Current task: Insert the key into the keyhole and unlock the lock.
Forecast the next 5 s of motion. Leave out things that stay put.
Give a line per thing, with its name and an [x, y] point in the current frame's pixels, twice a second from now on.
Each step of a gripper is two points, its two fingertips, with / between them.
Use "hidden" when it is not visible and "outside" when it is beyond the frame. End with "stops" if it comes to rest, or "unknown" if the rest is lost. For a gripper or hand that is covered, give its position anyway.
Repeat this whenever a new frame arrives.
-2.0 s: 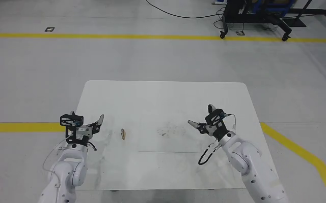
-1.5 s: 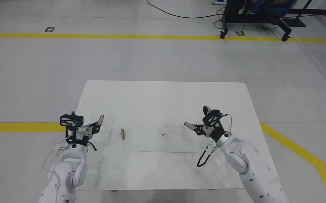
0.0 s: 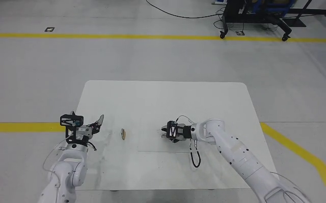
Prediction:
small silver key: [164, 134] [165, 133] [166, 132] [166, 132] [166, 132] [167, 131] [167, 129] [167, 127] [165, 120] [157, 122] [148, 123]
robot's left gripper: [73, 113]/[106, 117] [73, 113]/[106, 117] [76, 110]/[110, 115] [132, 106]/[153, 128] [136, 112]/[152, 136] [138, 115]/[151, 138] [134, 111]/[150, 133] [117, 105]/[142, 124] [114, 105]/[139, 121] [134, 111]/[143, 125] [142, 120]/[144, 127]
robot's right gripper: [162, 137]/[163, 128] [162, 131]/[162, 131] [164, 132]/[164, 132] [164, 132]/[164, 132] [164, 132]/[164, 132] [166, 128]/[166, 128] [169, 127]/[169, 127] [169, 123]/[169, 123] [170, 117]/[170, 117] [162, 118]/[162, 118] [151, 119]/[151, 119]

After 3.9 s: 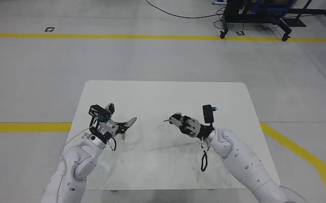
small silver key: [167, 120] [159, 121] [150, 122] [143, 124] [142, 125] [135, 119] [135, 119] [141, 131] [146, 132] [153, 126] [160, 120]
robot's left gripper: [113, 105]/[138, 121] [132, 110]/[144, 124] [141, 118]/[144, 128] [141, 121]/[143, 127] [143, 127]/[143, 127] [138, 121]/[138, 121] [133, 116]/[133, 116] [141, 133]/[141, 133] [144, 135]/[144, 135] [144, 136]/[144, 136] [139, 128]/[142, 136]
robot's right gripper: [169, 117]/[170, 117] [165, 117]/[165, 117] [153, 118]/[153, 118] [145, 121]/[145, 121] [144, 120]/[144, 120] [144, 125]/[145, 118] [146, 130]/[147, 117] [150, 137]/[154, 122] [147, 138]/[149, 130] [144, 138]/[146, 133] [147, 131]/[147, 131]

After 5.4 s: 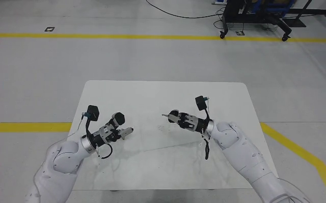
small silver key: [166, 116] [166, 116] [166, 116] [166, 116] [166, 116] [166, 116] [166, 116] [166, 116] [162, 115] [158, 113] [153, 112]
brass padlock: [123, 134] [123, 134] [123, 134] [123, 134] [123, 134] [122, 134] [123, 135] [132, 131] [137, 126] [139, 121] [142, 116]
robot's left gripper: [123, 116]/[132, 132] [104, 109]/[125, 131] [111, 126]/[132, 146] [117, 129]/[126, 136] [124, 130]/[125, 131] [123, 133]/[124, 133] [125, 135]/[125, 136] [134, 130]/[135, 131] [137, 124]/[138, 124] [141, 116]/[142, 116] [141, 112]/[140, 111]
robot's right gripper: [168, 115]/[168, 115] [167, 116]/[167, 115] [167, 116]/[167, 115] [167, 116]/[167, 115] [167, 116]/[167, 115] [167, 116]/[167, 115] [167, 116]/[167, 115] [167, 116]/[167, 115] [167, 116]/[167, 115] [163, 106]/[163, 106] [156, 112]/[156, 112]

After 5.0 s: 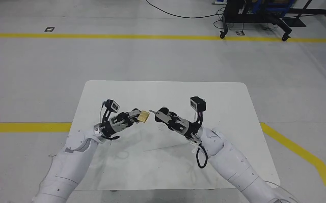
small silver key: [153, 112] [149, 112] [150, 107] [151, 101] [147, 106] [147, 110] [153, 110] [156, 111] [161, 114] [159, 119] [158, 123]
brass padlock: [142, 116] [141, 117] [145, 119] [146, 120] [145, 122] [138, 119] [142, 113] [146, 110] [152, 110] [151, 112] [151, 113]
robot's left gripper: [141, 112]/[140, 111] [141, 112]/[141, 112] [144, 117]/[144, 117] [146, 121]/[146, 121] [147, 122]/[147, 122] [142, 114]/[142, 114] [147, 109]/[147, 109] [149, 107]/[149, 107] [154, 107]/[155, 106] [153, 111]/[153, 110] [153, 110]/[153, 109]
robot's right gripper: [156, 112]/[156, 112] [152, 112]/[152, 112] [152, 108]/[152, 107] [154, 102]/[154, 102] [147, 109]/[147, 109] [149, 110]/[149, 110] [159, 111]/[159, 111] [158, 112]/[158, 112] [163, 115]/[163, 115] [161, 120]/[161, 120] [160, 124]/[160, 125]

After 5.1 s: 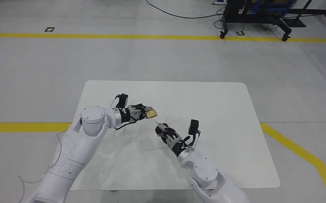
small silver key: [157, 123] [157, 120] [161, 117] [161, 116] [161, 116] [160, 116] [160, 114] [160, 113] hidden hidden hidden
brass padlock: [151, 113] [152, 114] [154, 112] [155, 111] [155, 111] [155, 112] [155, 110] [155, 110] [157, 114] stops
robot's left gripper: [153, 109]/[153, 109] [155, 110]/[155, 110] [155, 109]/[155, 109] [156, 108]/[156, 108] [156, 108]/[156, 108] [157, 108]/[157, 108] [155, 108]/[155, 107] [155, 109]/[155, 108] [160, 113]/[160, 113] [161, 114]/[161, 114] [160, 110]/[160, 109]
robot's right gripper: [159, 124]/[159, 124] [159, 120]/[159, 120] [164, 117]/[164, 117] [164, 116]/[164, 116] [162, 117]/[162, 117] [161, 117]/[161, 117] [164, 111]/[163, 118] [184, 100]/[169, 118] [174, 102]/[161, 115] [161, 109]/[161, 109] [161, 110]/[161, 110]

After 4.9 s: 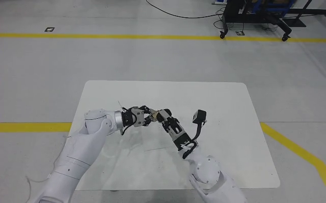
small silver key: hidden [158, 111] [159, 113] [159, 114] [161, 113] [163, 112] [163, 111] [159, 113] [163, 132] [164, 131] [165, 129]
brass padlock: [155, 115] [154, 107] [155, 109] [155, 110] [157, 109] [159, 107] [158, 106] [154, 107] [160, 125] [161, 124] [162, 123]
robot's left gripper: [161, 113]/[161, 112] [158, 104]/[157, 104] [159, 106]/[159, 106] [159, 107]/[159, 107] [159, 107]/[159, 106] [159, 103]/[159, 103] [156, 100]/[156, 100] [154, 99]/[154, 99] [159, 120]/[159, 120] [139, 115]/[156, 110] [127, 84]/[132, 83]
robot's right gripper: [160, 110]/[160, 110] [162, 114]/[155, 124] [161, 112]/[155, 122] [160, 114]/[157, 117] [161, 114]/[161, 114] [164, 113]/[164, 113] [164, 113]/[164, 114] [199, 92]/[172, 114] [217, 87]/[189, 108] stops

